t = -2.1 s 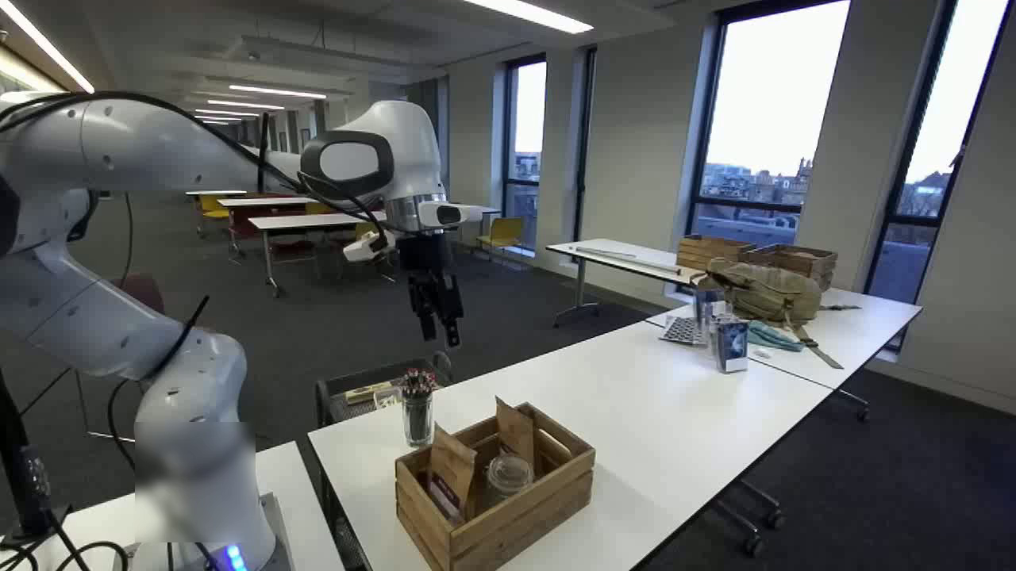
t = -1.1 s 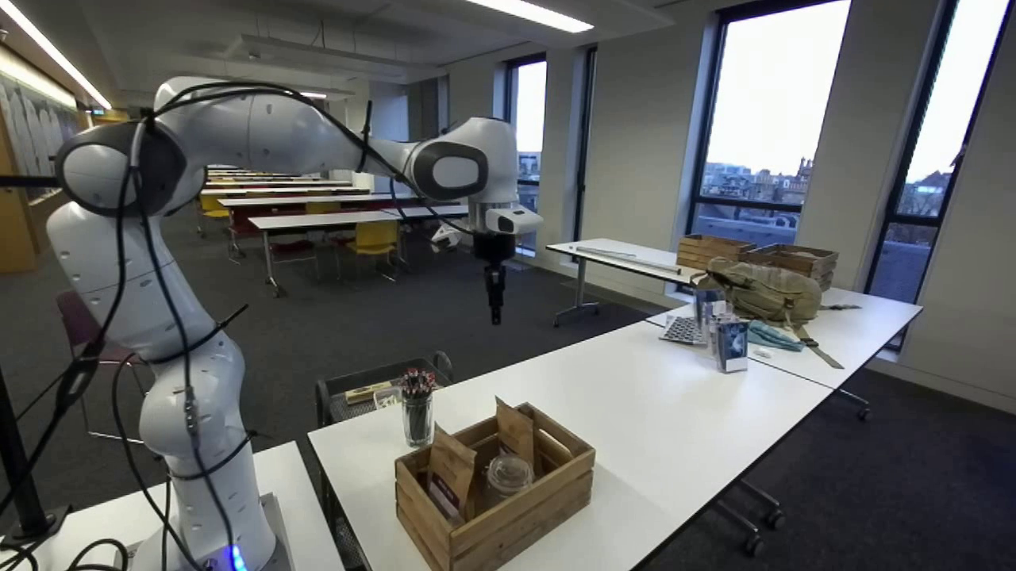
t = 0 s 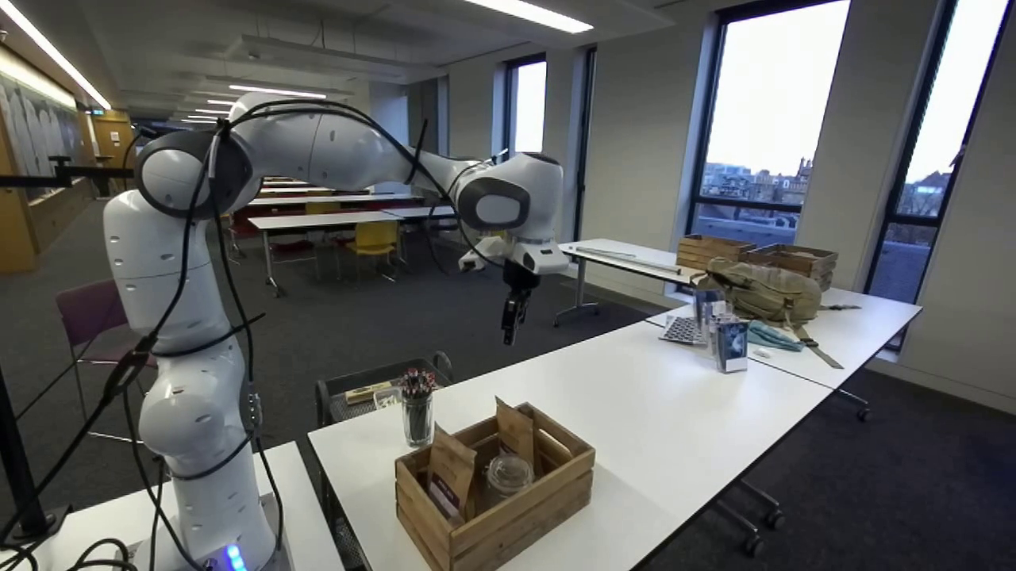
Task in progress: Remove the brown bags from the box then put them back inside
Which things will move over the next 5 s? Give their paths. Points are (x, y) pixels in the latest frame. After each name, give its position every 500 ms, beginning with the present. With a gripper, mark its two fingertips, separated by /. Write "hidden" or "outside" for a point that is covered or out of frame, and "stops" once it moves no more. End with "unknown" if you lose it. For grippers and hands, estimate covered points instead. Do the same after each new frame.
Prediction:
brown paper bag: (516, 441) (516, 441) (516, 440) (517, 439) (520, 437) (525, 420) (529, 371) (500, 356) (485, 377) (476, 411) (475, 436)
gripper: (509, 346)/(520, 325) (508, 402)/(525, 380) (510, 418)/(526, 398) (512, 424)/(525, 406) (517, 423)/(523, 416) (528, 401)/(528, 401) (522, 343)/(522, 342) (493, 320)/(493, 320) (474, 356)/(474, 356) (471, 368)/(471, 367) (482, 357)/(481, 352)

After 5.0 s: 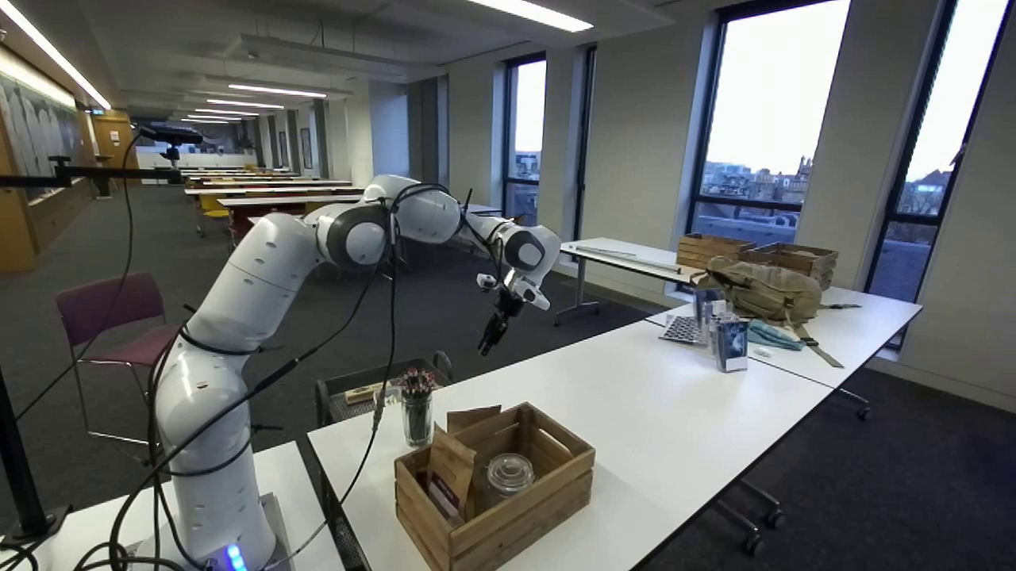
brown paper bag: (449, 477) (449, 477) (449, 477) (449, 477) (448, 477) (449, 477) (449, 477) (449, 477) (449, 476) (454, 470) (458, 456)
gripper: (482, 357)/(481, 352) (512, 342)/(513, 334) (503, 394)/(511, 384) (475, 441)/(479, 425) (467, 460)/(470, 437) (448, 446)/(466, 426) (454, 449)/(485, 433) (451, 457)/(489, 449) (447, 461)/(483, 455) (453, 467)/(467, 465) (468, 427)/(468, 427)

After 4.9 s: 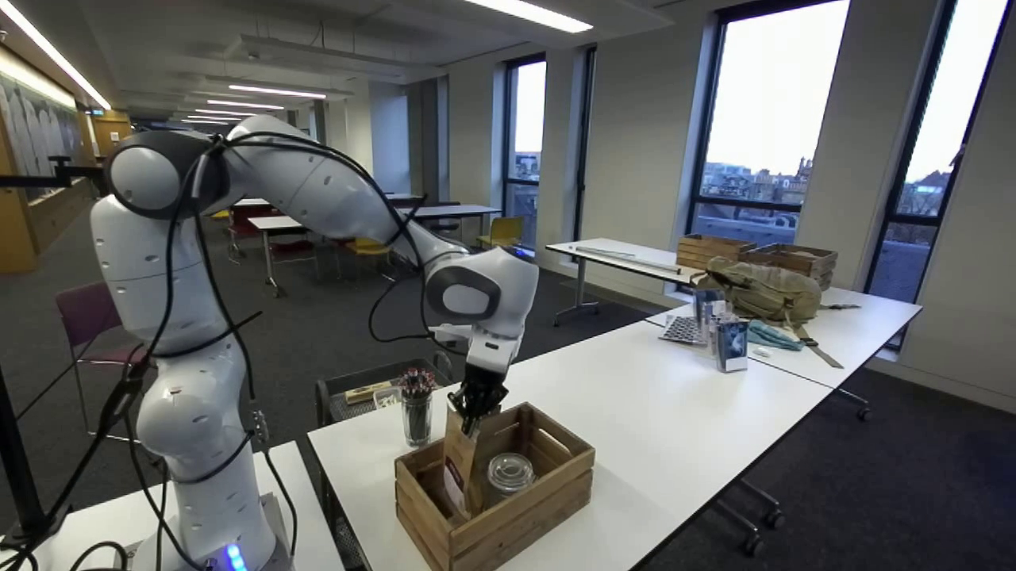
brown paper bag: (460, 462) (443, 418) (429, 384) (409, 398) (390, 412) (393, 422) (410, 430) (428, 438) stops
gripper: (468, 435)/(468, 435) (456, 377)/(457, 377) (437, 343)/(437, 343) (412, 336)/(412, 336) (405, 365)/(405, 365) (417, 405)/(417, 405) (448, 411)/(448, 411) (456, 410)/(455, 404) (465, 401)/(461, 388) (450, 372)/(444, 360) (450, 384)/(434, 370)

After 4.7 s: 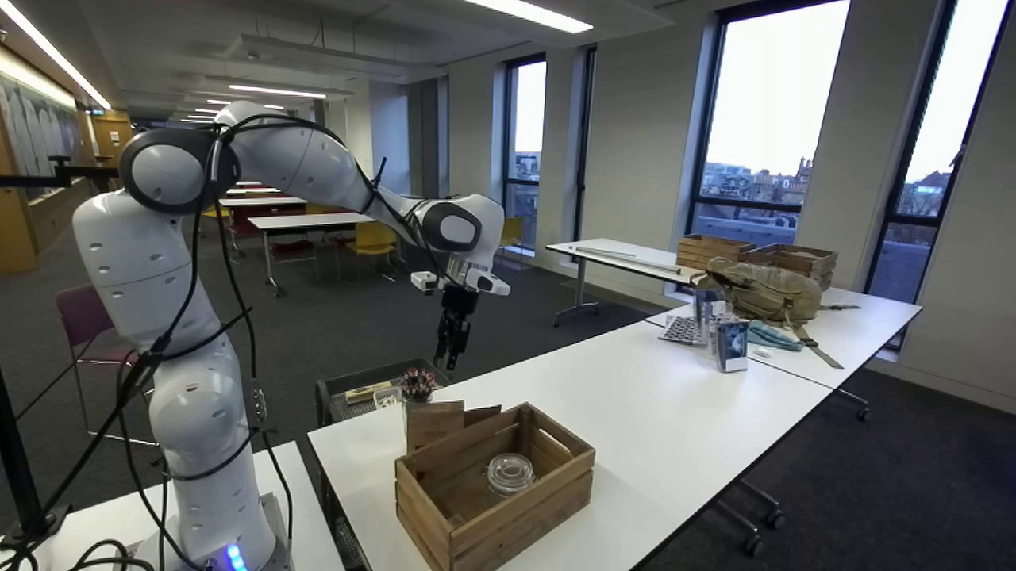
brown paper bag: (435, 441) (435, 441) (435, 441) (435, 441) (435, 441) (436, 440) (437, 439) (444, 426) (453, 408) (466, 389) (477, 391)
gripper: (449, 372)/(440, 360) (453, 390)/(435, 374) (462, 404)/(444, 387) (464, 414)/(451, 395) (461, 422)/(453, 402) (453, 421)/(451, 411) (454, 416)/(454, 415) (456, 412)/(456, 411) (466, 381)/(465, 380) (477, 352)/(477, 352) (487, 356)/(487, 356)

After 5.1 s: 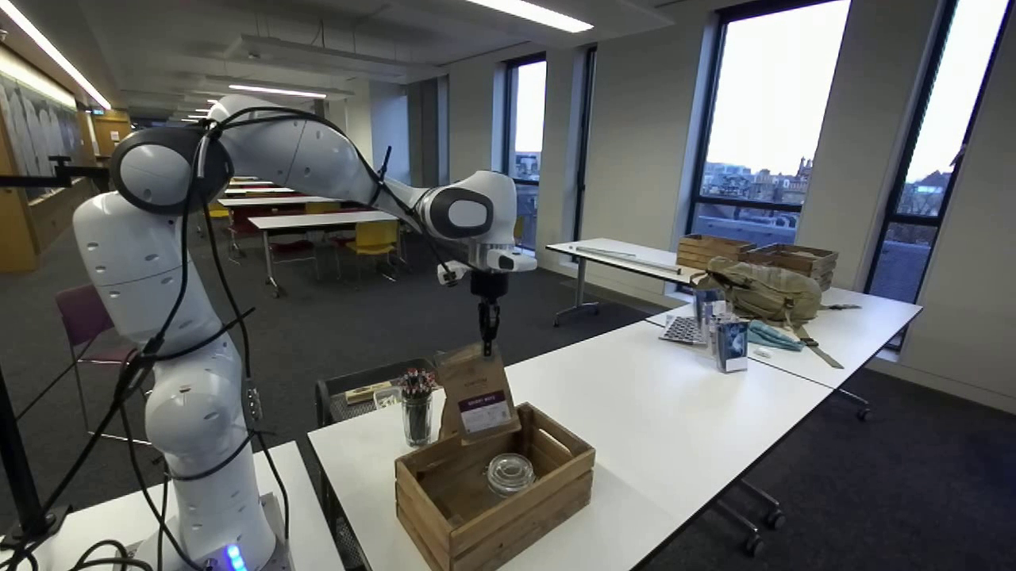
brown paper bag: (478, 393) (474, 399) (472, 416) (473, 424) (476, 433) (479, 443) (470, 448) (448, 468) (455, 489) stops
gripper: (488, 358)/(488, 358) (487, 370)/(487, 370) (488, 389)/(489, 389) (490, 396)/(491, 396) (488, 411)/(489, 411) (488, 422)/(489, 422) (476, 426)/(476, 425) (445, 437)/(446, 437) (426, 432)/(446, 424) (427, 397)/(446, 383) (445, 380)/(447, 366)

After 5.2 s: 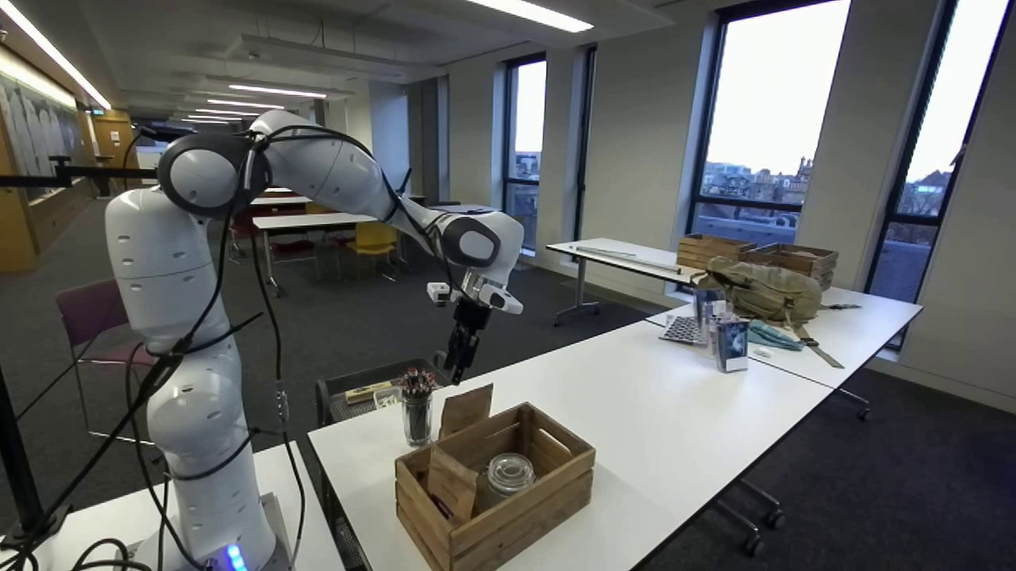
gripper: (453, 385)/(448, 371) (481, 396)/(460, 385) (504, 377)/(474, 372) (511, 369)/(479, 358) (508, 370)/(477, 358) (495, 385)/(467, 368) (492, 391)/(462, 374) (488, 394)/(460, 375) (491, 401)/(464, 383) (483, 402)/(473, 395) (480, 397)/(480, 397)

